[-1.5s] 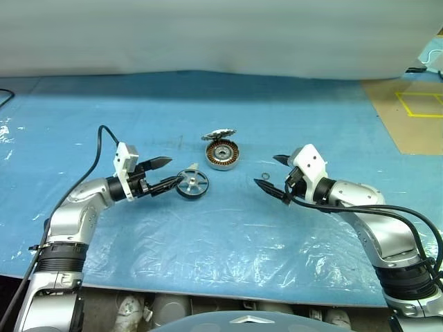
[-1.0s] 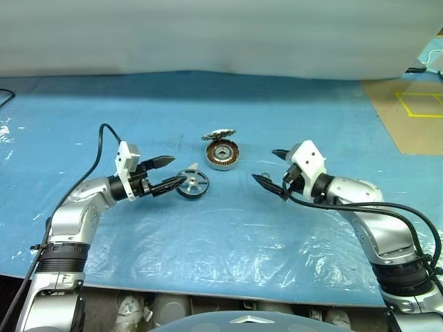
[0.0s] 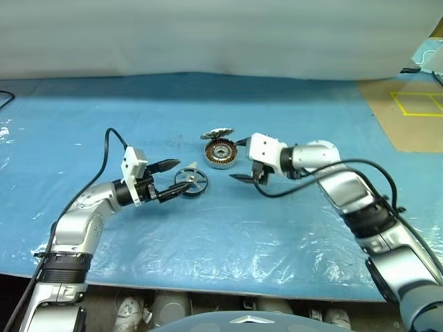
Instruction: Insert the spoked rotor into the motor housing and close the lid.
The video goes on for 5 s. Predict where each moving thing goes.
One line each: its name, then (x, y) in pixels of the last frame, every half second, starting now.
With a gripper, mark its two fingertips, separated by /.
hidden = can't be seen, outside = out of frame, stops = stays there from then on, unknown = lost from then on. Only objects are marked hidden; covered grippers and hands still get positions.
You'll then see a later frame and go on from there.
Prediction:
left gripper: (181, 161)/(193, 183) (184, 161)/(197, 183) (188, 162)/(201, 183) (190, 162)/(203, 183) (191, 165)/(205, 186) (190, 163)/(204, 184) (192, 169)/(206, 190) (194, 166)/(208, 187) stops
right gripper: (235, 143)/(229, 175) (232, 142)/(227, 175) (230, 141)/(225, 175) (227, 140)/(222, 175) (223, 140)/(218, 173) (223, 140)/(219, 170) (235, 151)/(231, 186) (227, 143)/(224, 174) (225, 147)/(221, 180) (226, 148)/(221, 181) (223, 145)/(219, 174)

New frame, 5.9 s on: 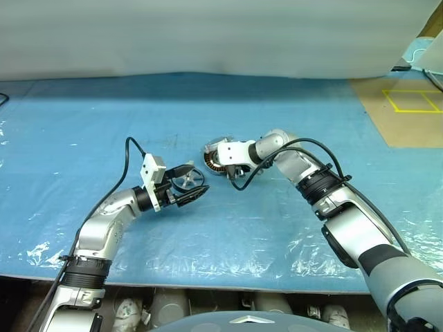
motor housing with copper coils: (220, 159) (225, 172) (230, 188) (230, 192) (231, 193) (232, 193) (232, 192) (230, 187) stops
round notched lid: (217, 143) (222, 152) (228, 165) (229, 171) (229, 172) (230, 172) (231, 171) (231, 165) (235, 161) (239, 158) (239, 154)
left gripper: (195, 166)/(210, 186) (196, 166)/(210, 186) (196, 165)/(210, 185) (199, 167)/(212, 188) (200, 167)/(212, 188) (196, 184)/(205, 209) (212, 184)/(220, 210) (230, 169)/(239, 196) (237, 158)/(247, 184) (244, 152)/(255, 175) (231, 144)/(242, 160)
right gripper: (226, 158)/(224, 174) (228, 171)/(226, 186) (231, 186)/(227, 202) (229, 192)/(226, 209) (237, 192)/(233, 219) (251, 186)/(246, 199) (248, 187)/(247, 190) (233, 190)/(232, 194) (234, 190)/(232, 194) (241, 187)/(239, 190) (242, 185)/(241, 189)

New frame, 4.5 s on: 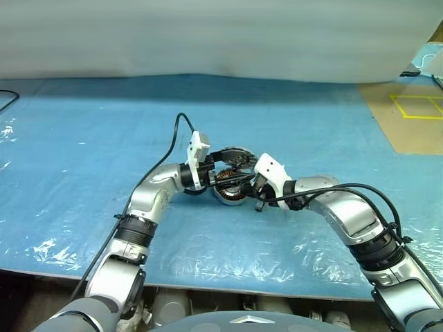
small metal washer: hidden hidden hidden (267, 176) (266, 175) (265, 175) (265, 174) (265, 174) (271, 175) (253, 185) (242, 185)
left gripper: (244, 152)/(255, 175) (231, 144)/(242, 160) (220, 157)/(229, 179) (210, 171)/(216, 198) (204, 165)/(215, 191) (202, 164)/(212, 191) (202, 163)/(212, 191) (204, 163)/(215, 190) (206, 162)/(216, 190) (202, 176)/(209, 207) (201, 180)/(207, 212)
right gripper: (241, 187)/(239, 190) (242, 185)/(241, 189) (256, 185)/(255, 188) (270, 184)/(269, 187) (274, 176)/(266, 185) (273, 172)/(257, 187) (271, 170)/(255, 185) (267, 171)/(259, 178) (273, 172)/(266, 178) (254, 180)/(250, 189) (242, 181)/(239, 189)

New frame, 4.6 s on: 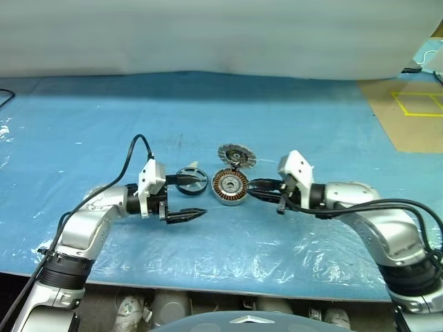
small metal washer: (248, 187) (240, 185) (232, 183) (229, 183) stops
right gripper: (248, 182)/(246, 192) (240, 180)/(237, 188) (232, 179)/(229, 185) (230, 179)/(226, 185) (230, 178)/(226, 187) (233, 169)/(226, 193) (230, 167)/(223, 188) (232, 174)/(222, 196) (233, 176)/(224, 198) (229, 180)/(221, 203) (227, 177)/(221, 194)

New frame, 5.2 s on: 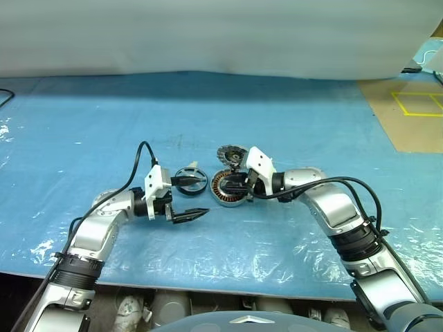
spoked rotor: (191, 181) (191, 181) (192, 181) (194, 181) (195, 181) (194, 180) (193, 178) (194, 171) (196, 162) stops
left gripper: (204, 180)/(210, 210) (201, 178)/(209, 207) (200, 173)/(207, 200) (199, 165)/(204, 192) (199, 161)/(202, 186) (198, 163)/(199, 188) (192, 162)/(194, 188) (188, 152)/(190, 176) (192, 144)/(194, 166) (198, 147)/(199, 168) (198, 152)/(199, 169)
right gripper: (224, 178)/(221, 187) (226, 181)/(224, 186) (233, 181)/(231, 184) (242, 178)/(241, 182) (249, 177)/(248, 180) (251, 177)/(250, 181) stops

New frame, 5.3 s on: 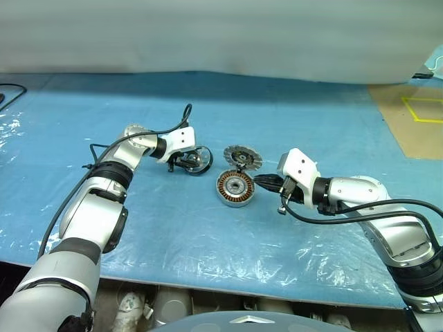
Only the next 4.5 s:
spoked rotor: (197, 160) (210, 170) (222, 181) (229, 182) (234, 183) (239, 184) (240, 181) (238, 180) (237, 182) (240, 187)
left gripper: (198, 153)/(199, 165) (210, 163)/(209, 175) (221, 173)/(219, 185) (229, 174)/(227, 186) (234, 176)/(231, 187) (238, 177)/(236, 188) (238, 174)/(236, 185) (237, 172)/(235, 184) (237, 169)/(233, 182) (238, 160)/(236, 177)
right gripper: (254, 178)/(253, 181) (259, 187)/(258, 190) (265, 196)/(263, 199) (265, 200)/(264, 202) (266, 200)/(265, 203) (266, 201)/(265, 204) (269, 200)/(268, 202) (270, 198)/(269, 200) stops

